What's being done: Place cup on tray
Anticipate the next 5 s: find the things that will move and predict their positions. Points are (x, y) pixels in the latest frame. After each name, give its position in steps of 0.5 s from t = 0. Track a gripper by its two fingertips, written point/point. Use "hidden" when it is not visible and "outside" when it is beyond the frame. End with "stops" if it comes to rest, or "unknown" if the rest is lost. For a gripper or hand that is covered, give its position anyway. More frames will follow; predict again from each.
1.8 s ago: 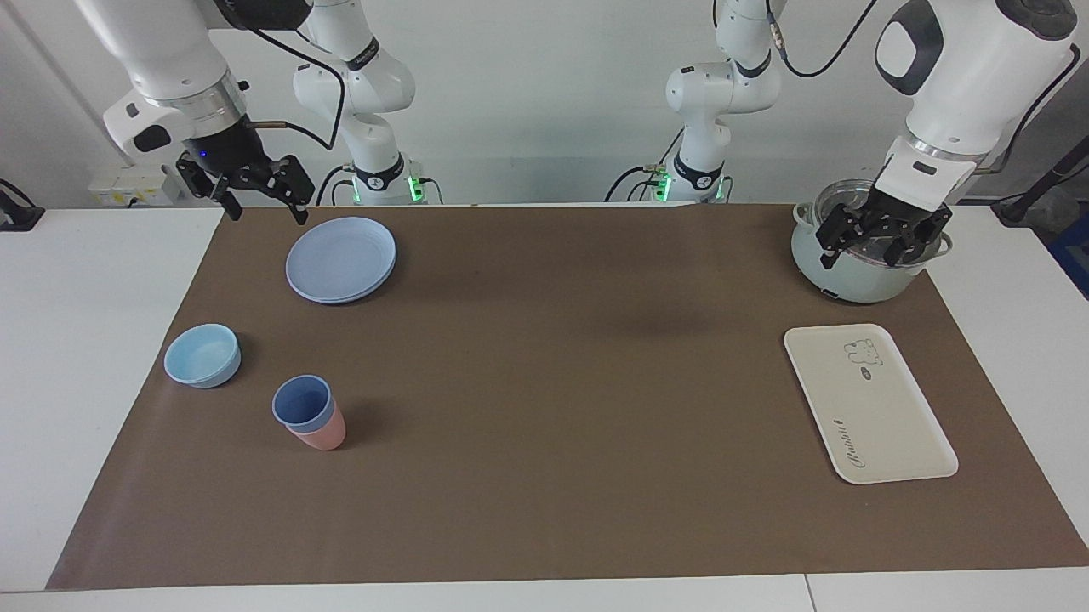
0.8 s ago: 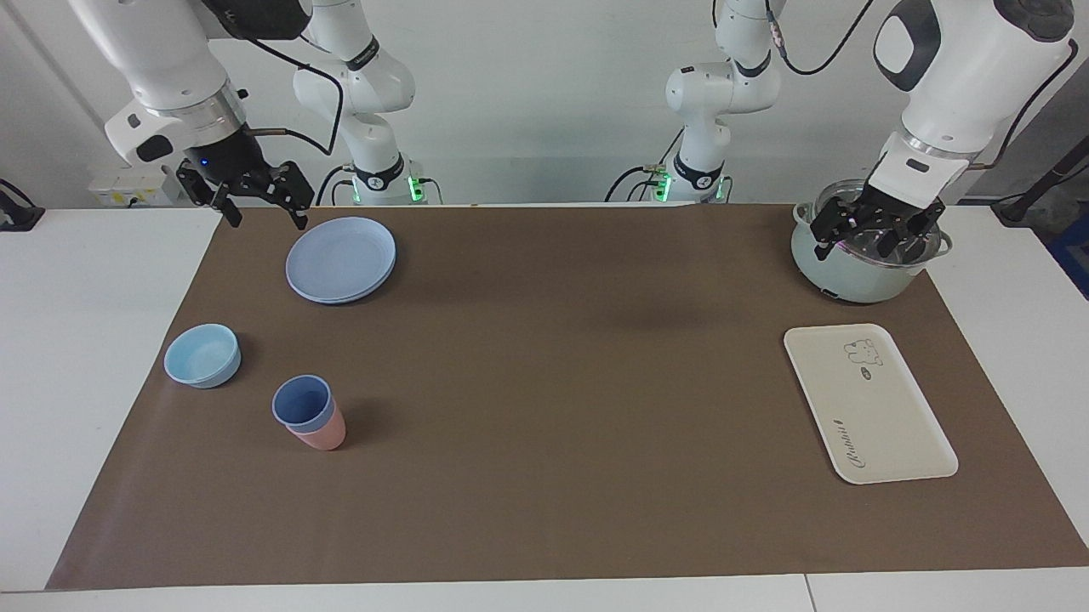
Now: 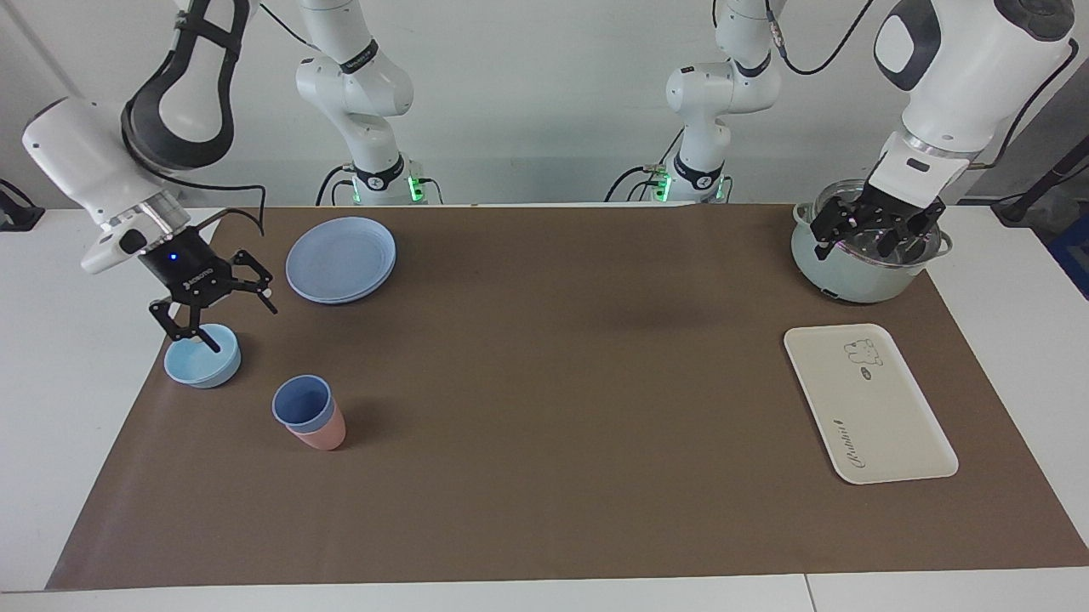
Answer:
blue cup: (308, 411) (308, 411) (309, 412) (310, 413) (313, 415) (316, 414) (316, 405) (308, 365) (366, 323) (430, 300) (450, 292)
pink cup: (315, 422) (315, 422) (315, 422) (317, 422) (320, 423) (322, 423) (322, 413) (310, 373) (361, 328) (417, 304) (435, 296)
robot's left gripper: (823, 254)/(882, 251) (824, 253)/(882, 250) (824, 253)/(882, 250) (824, 254)/(882, 250) (823, 254)/(881, 250) (822, 253)/(880, 250) (809, 253)/(867, 251) (774, 264)/(822, 269) (692, 296)/(728, 298) (573, 331)/(602, 329) (513, 320)/(539, 321)
robot's right gripper: (223, 357)/(275, 321) (256, 403)/(299, 364) (272, 426)/(314, 387) (284, 436)/(325, 396) (299, 440)/(341, 400) (307, 443)/(349, 403) (317, 443)/(353, 409) (297, 401)/(334, 363) (348, 355)/(385, 319) (414, 331)/(447, 300) (434, 318)/(463, 289)

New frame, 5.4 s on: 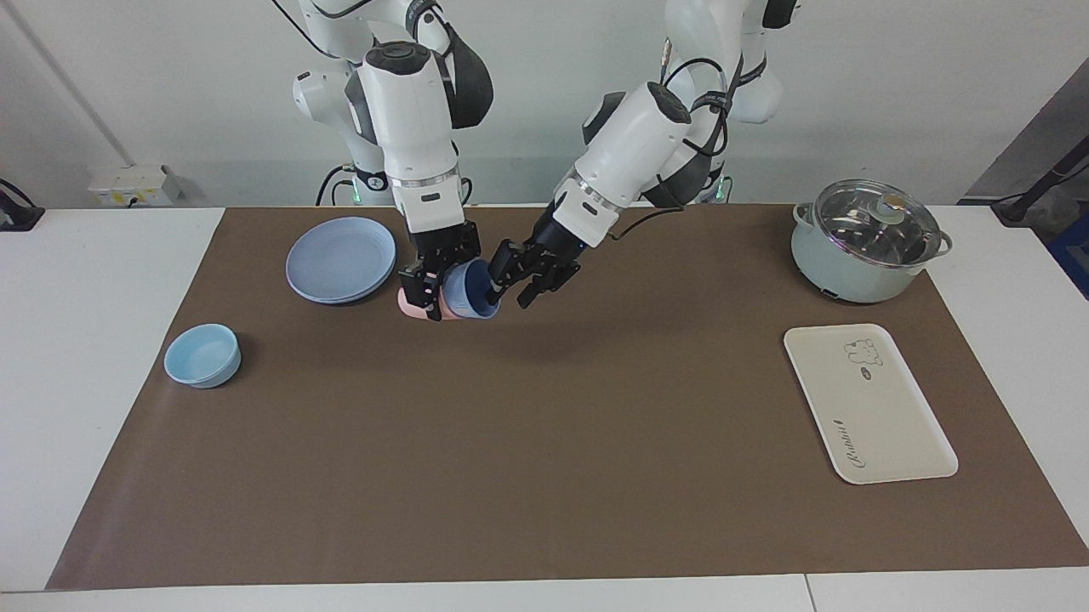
blue cup: (453, 292) (457, 291) (488, 288) (585, 295) (770, 317) (900, 332) (902, 346) (891, 382) stops
pink cup: (437, 296) (438, 296) (436, 297) (424, 302) (381, 352) (346, 391) (329, 409) (315, 422) stops
robot's left gripper: (491, 301)/(520, 304) (488, 290)/(493, 291) (512, 290)/(515, 290) (676, 311)/(679, 311) (875, 328)/(878, 327) (936, 329)/(939, 328) (925, 365)/(928, 364) (919, 377)/(922, 376) (912, 377)/(930, 372) (901, 353)/(946, 346) (840, 306)/(898, 303)
robot's right gripper: (437, 319)/(466, 290) (437, 318)/(466, 289) (435, 319)/(464, 290) (399, 335)/(438, 306) (343, 389)/(389, 355) (319, 430)/(363, 398) (300, 441)/(340, 409) (303, 443)/(342, 410) (298, 443)/(343, 405) (273, 428)/(323, 389) (253, 392)/(305, 352)

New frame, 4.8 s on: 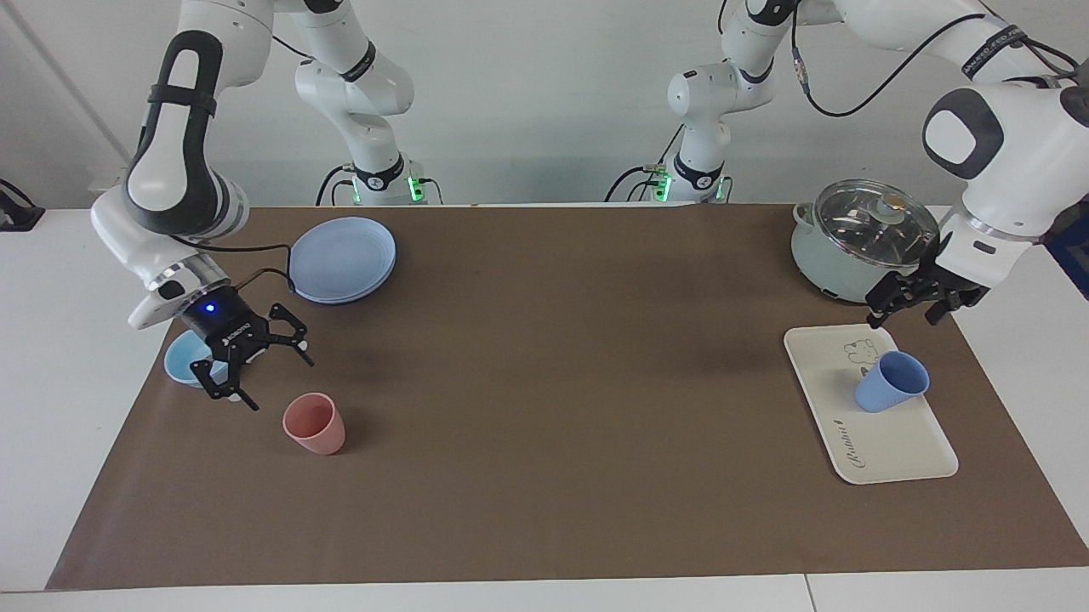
robot's left gripper: (876, 323)/(930, 319) (818, 279)/(879, 277) (816, 256)/(876, 252) (820, 245)/(878, 241) (819, 245)/(877, 241) (819, 245)/(877, 241) (821, 247)/(879, 243) (821, 248)/(879, 244) (820, 248)/(877, 244) (822, 230)/(882, 227) (822, 230)/(882, 227)
robot's right gripper: (261, 408)/(312, 368) (248, 370)/(303, 333) (281, 344)/(341, 317) (287, 284)/(349, 272) (266, 230)/(331, 228) (239, 218)/(303, 219) (226, 220)/(289, 221) (236, 224)/(299, 223) stops

